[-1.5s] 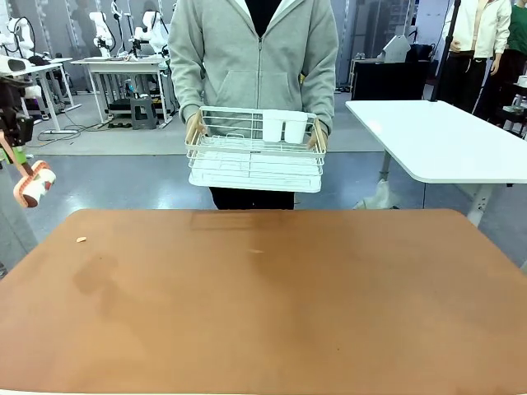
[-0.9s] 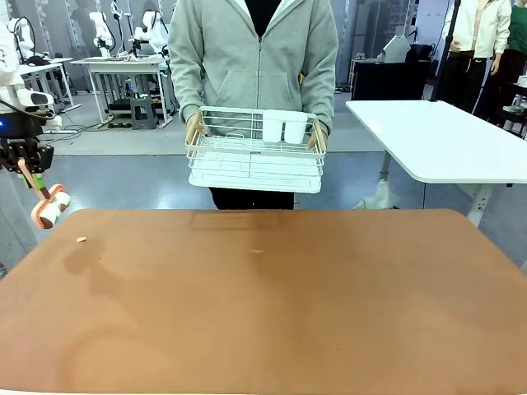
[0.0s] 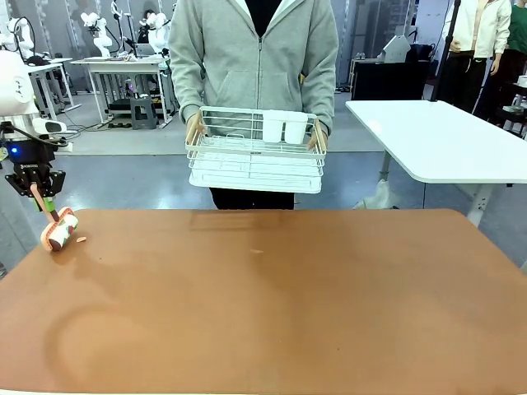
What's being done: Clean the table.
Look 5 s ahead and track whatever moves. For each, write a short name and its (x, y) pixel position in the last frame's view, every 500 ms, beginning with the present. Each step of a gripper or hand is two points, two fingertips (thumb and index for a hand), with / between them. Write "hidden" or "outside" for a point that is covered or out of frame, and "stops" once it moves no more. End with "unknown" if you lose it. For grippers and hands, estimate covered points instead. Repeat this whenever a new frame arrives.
pink-handled lint roller: (56, 222) (58, 222) (60, 222) (62, 221) (85, 223) (142, 227) (162, 218) (169, 201) (167, 178) (134, 160) (79, 147)
hand on the right: (308, 148)/(318, 155) (308, 148)/(318, 155) (308, 148)/(318, 155) (308, 148)/(318, 155) (308, 148)/(318, 155) (308, 148)/(318, 155) (309, 149)/(319, 155) (313, 145)/(322, 154) (318, 139)/(327, 150) stops
robot's left gripper: (49, 211)/(41, 211) (50, 212)/(43, 212) (55, 211)/(48, 211) (58, 209)/(50, 209) (79, 212)/(72, 211) (134, 215)/(127, 217) (158, 217)/(152, 218) (166, 176)/(159, 177) (162, 157)/(154, 158) (157, 147)/(150, 147) (42, 99)/(33, 99)

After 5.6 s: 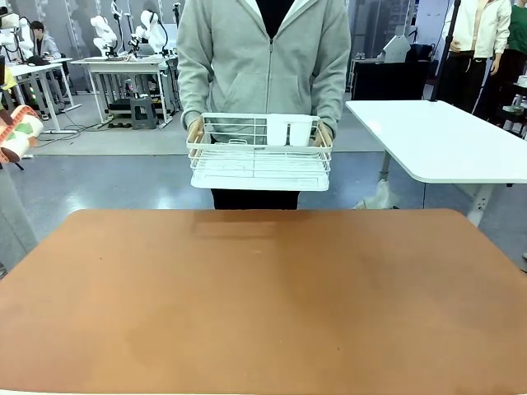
pink-handled lint roller: (13, 130) (12, 129) (11, 129) (10, 128) (10, 128) (10, 128) (10, 128) (10, 128) (10, 128) (9, 132) (33, 139)
white wire dish rack: (260, 153) (231, 170) (202, 186) (181, 204) (192, 221) (217, 228) stops
hand on the left: (202, 136)/(193, 153) (173, 149)/(163, 169) (143, 163)/(134, 184) (121, 178)/(112, 200) (127, 194)/(118, 216) (152, 195)/(144, 214) (191, 185)/(187, 196) (213, 184)/(210, 193) (217, 184)/(212, 194) (210, 182)/(207, 193) (179, 183)/(174, 193)
hand on the right: (316, 145)/(324, 157) (296, 158)/(303, 173) (276, 172)/(281, 189) (264, 187)/(268, 207) (282, 198)/(286, 220) (309, 196)/(312, 211) (322, 191)/(323, 201) (327, 189)/(328, 199) (322, 186)/(324, 195) (280, 184)/(282, 195) (278, 180)/(282, 190)
robot's left gripper: outside outside outside outside outside outside outside outside outside outside (30, 121)/(19, 124)

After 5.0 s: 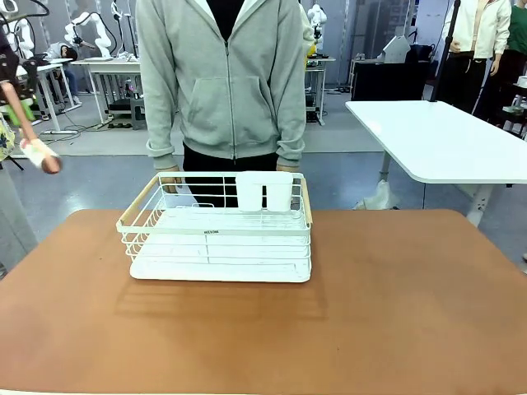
pink-handled lint roller: (33, 139) (63, 159) (68, 191) (80, 207) (82, 222) (83, 226) (83, 230) (78, 239) (73, 251) stops
hand on the left: (179, 183)/(174, 193) (192, 183)/(188, 194) (199, 183)/(195, 194) (206, 183)/(202, 194) (207, 183)/(203, 194) (208, 183)/(204, 194) (209, 183)/(205, 194) (212, 182)/(208, 194) (216, 182)/(212, 193) (209, 181)/(206, 192) (198, 184)/(195, 196)
hand on the right: (278, 180)/(282, 190) (277, 181)/(280, 192) (289, 183)/(292, 193) (293, 183)/(296, 193) (294, 183)/(296, 193) (294, 183)/(296, 193) (294, 183)/(296, 193) (295, 183)/(297, 194) (298, 184)/(301, 194) (304, 188)/(307, 198) (303, 185)/(306, 196)
robot's left gripper: (30, 121)/(19, 124) (59, 143)/(53, 149) (64, 178)/(58, 184) (74, 194)/(69, 199) (78, 208)/(73, 214) (83, 203)/(65, 222) (83, 199)/(60, 222) (66, 192)/(38, 214) (55, 187)/(23, 207) stops

